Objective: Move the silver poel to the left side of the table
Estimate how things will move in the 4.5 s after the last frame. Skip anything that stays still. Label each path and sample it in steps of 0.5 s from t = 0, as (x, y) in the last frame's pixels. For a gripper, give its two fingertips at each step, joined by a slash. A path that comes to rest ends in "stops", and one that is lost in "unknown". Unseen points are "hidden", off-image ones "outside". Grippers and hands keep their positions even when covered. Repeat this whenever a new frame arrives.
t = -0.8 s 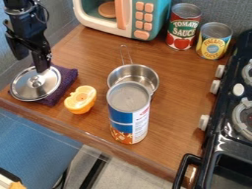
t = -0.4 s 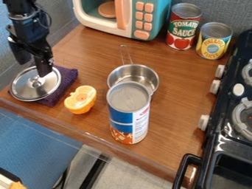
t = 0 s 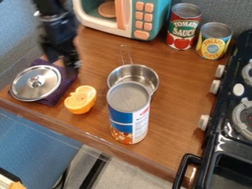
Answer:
silver pot: (133, 81) (133, 81) (133, 81) (133, 81) (128, 83) (130, 67) (126, 39) (97, 47) (90, 52) (89, 53)
black robot gripper: (53, 62)/(70, 77) (107, 64)/(126, 82) (138, 73)/(158, 91) (135, 88)/(155, 105) (137, 98)/(149, 108) (146, 80)/(151, 84) (143, 48)/(148, 52) (113, 55)/(118, 59) (104, 60)/(109, 64) (101, 60)/(110, 67)

